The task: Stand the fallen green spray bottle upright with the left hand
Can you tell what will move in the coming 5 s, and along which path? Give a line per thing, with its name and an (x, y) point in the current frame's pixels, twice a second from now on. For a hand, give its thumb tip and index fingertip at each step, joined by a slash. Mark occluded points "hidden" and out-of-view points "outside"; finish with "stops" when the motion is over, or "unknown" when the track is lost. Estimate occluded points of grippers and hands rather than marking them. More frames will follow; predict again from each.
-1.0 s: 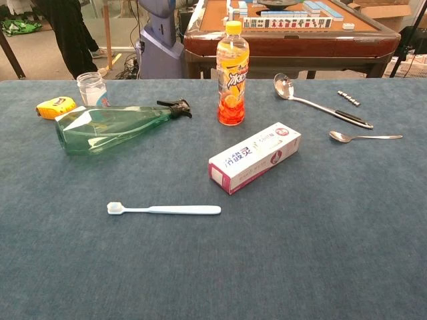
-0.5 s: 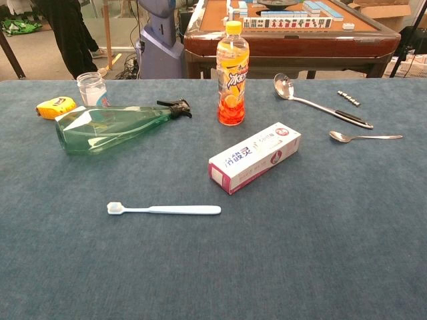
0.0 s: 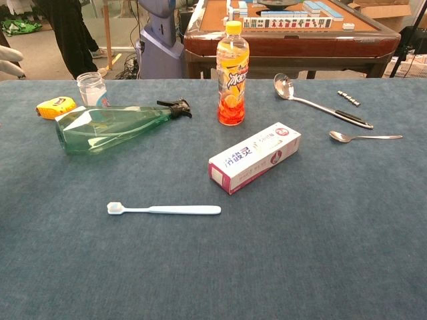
green spray bottle: (117, 125) (117, 125) (117, 125) (116, 127) (99, 132) (59, 148) (55, 156) (55, 156) (55, 156) (64, 157) (69, 157)
left robot hand: (0, 125)/(22, 57) (66, 139)/(87, 80) (93, 145)/(107, 96) (97, 149)/(109, 106) (72, 154)/(91, 109) (12, 167)/(51, 124) (23, 155)/(65, 107) (96, 97)/(97, 109) (112, 114)/(96, 130) (130, 131)/(112, 144) (102, 171)/(121, 143)

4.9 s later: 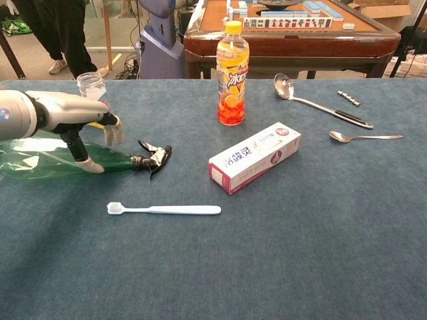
green spray bottle: (69, 157) (69, 157) (67, 158) (72, 146) (91, 117) (108, 100) (112, 102) (99, 105) (85, 105) stops
left robot hand: (103, 171)/(121, 143) (100, 173)/(120, 147) (96, 177)/(114, 152) (104, 156)/(116, 129) (118, 112)/(121, 75) (124, 76)/(118, 42) (125, 79)/(115, 46) (104, 92)/(97, 52) (85, 99)/(95, 61) (73, 72)/(87, 52) (26, 99)/(41, 65)

